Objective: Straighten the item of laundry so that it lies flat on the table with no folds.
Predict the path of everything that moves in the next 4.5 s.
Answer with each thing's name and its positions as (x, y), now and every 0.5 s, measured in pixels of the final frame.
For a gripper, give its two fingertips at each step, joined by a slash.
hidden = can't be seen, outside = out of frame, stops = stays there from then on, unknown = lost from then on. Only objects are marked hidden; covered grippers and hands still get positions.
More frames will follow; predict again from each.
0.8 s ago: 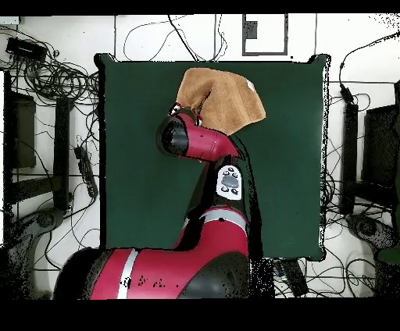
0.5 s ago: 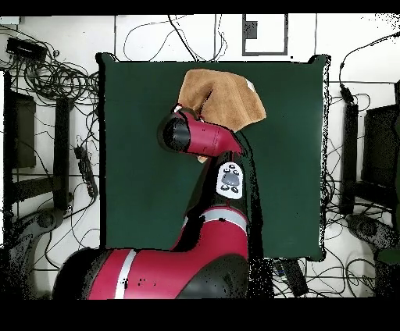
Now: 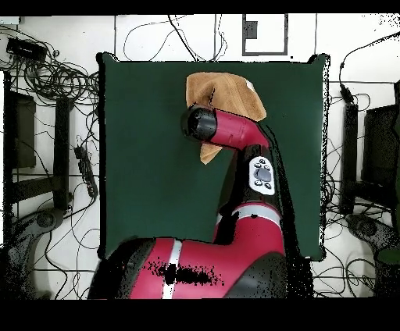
tan towel: (221, 111) (223, 112) (222, 112) (221, 112) (221, 112) (220, 114) (218, 119) (212, 131) (205, 146) (198, 160)
gripper: (208, 115)/(208, 115) (214, 116)/(214, 116) (210, 116)/(210, 116) (206, 116)/(206, 116) (206, 116)/(206, 116) (205, 120)/(205, 120) (198, 129)/(198, 129) (191, 151)/(191, 151) (187, 171)/(187, 171) (175, 187)/(175, 187)

